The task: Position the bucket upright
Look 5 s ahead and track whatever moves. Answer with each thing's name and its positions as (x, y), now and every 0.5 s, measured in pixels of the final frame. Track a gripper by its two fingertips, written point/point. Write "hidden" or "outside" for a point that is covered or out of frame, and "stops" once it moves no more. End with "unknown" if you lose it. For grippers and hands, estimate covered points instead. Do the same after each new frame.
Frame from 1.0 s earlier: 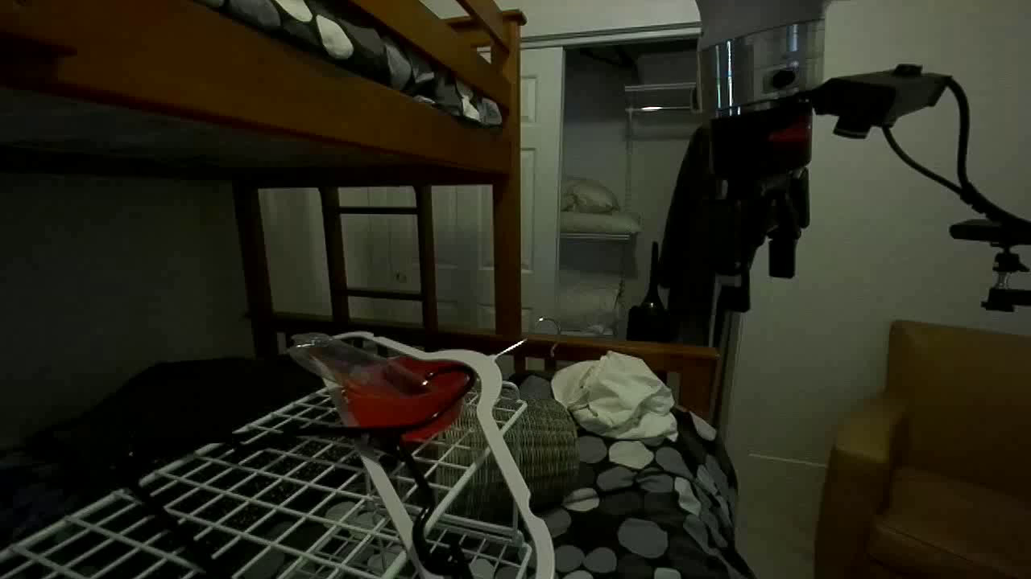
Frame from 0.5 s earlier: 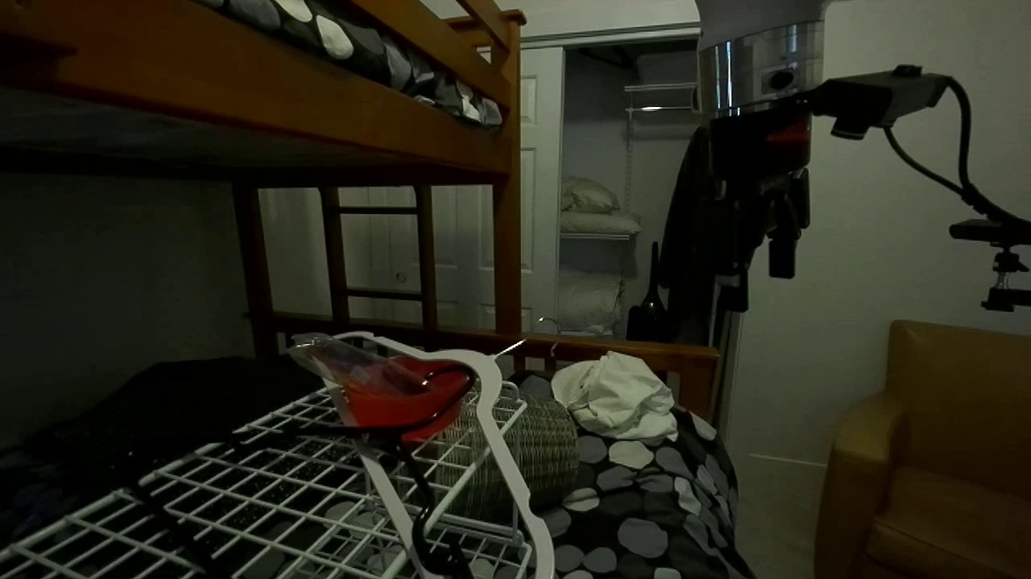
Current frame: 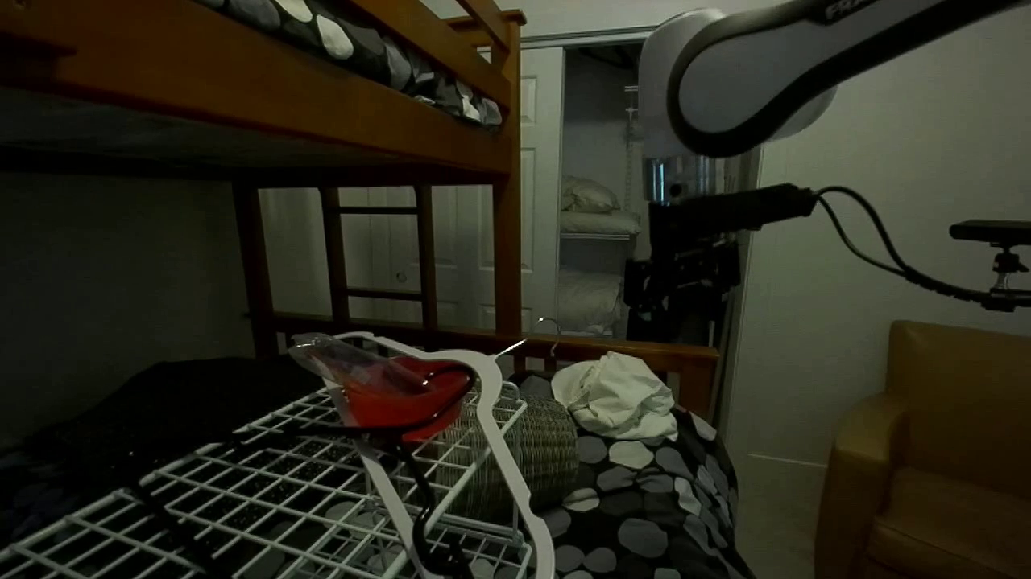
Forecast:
gripper: (713, 318)/(657, 334) (684, 330)/(632, 344) (635, 329)/(584, 331) (539, 332)/(495, 322) (497, 344)/(448, 336) (489, 349)/(440, 343) (459, 366)/(408, 363) (460, 390)/(409, 392) (486, 384)/(438, 401) (518, 366)/(477, 394) (504, 367)/(480, 376)

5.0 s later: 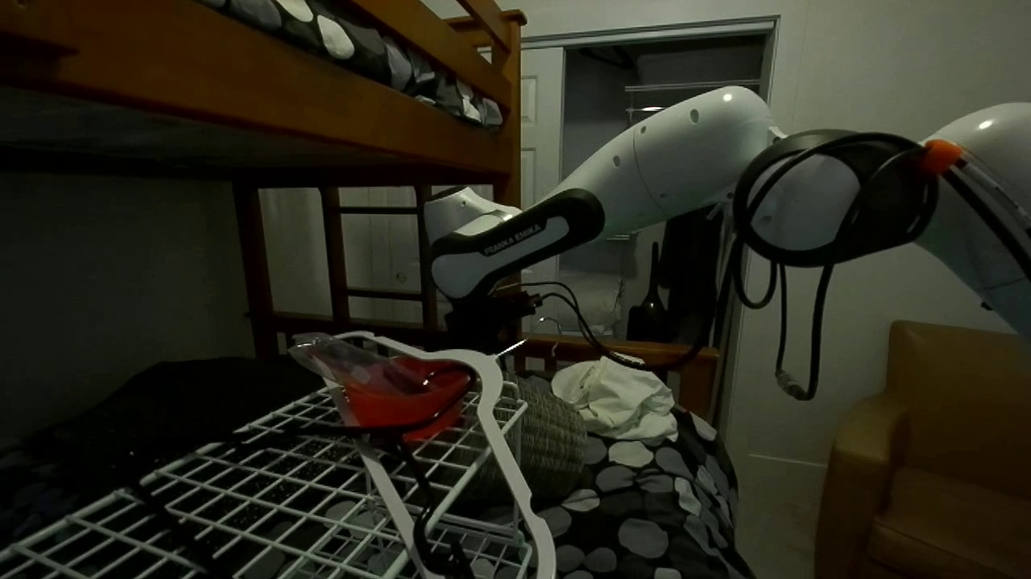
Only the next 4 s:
woven wicker basket: (511, 445) (528, 435) (546, 425) (563, 417) (572, 425) (549, 406) (530, 411) stops
gripper: (504, 367)/(480, 376) (550, 358)/(542, 364) (608, 369)/(604, 373) (627, 358)/(623, 360) (613, 358)/(608, 359) (607, 349)/(601, 348) (588, 369)/(583, 366) (621, 366)/(599, 358) (644, 305)/(600, 298)

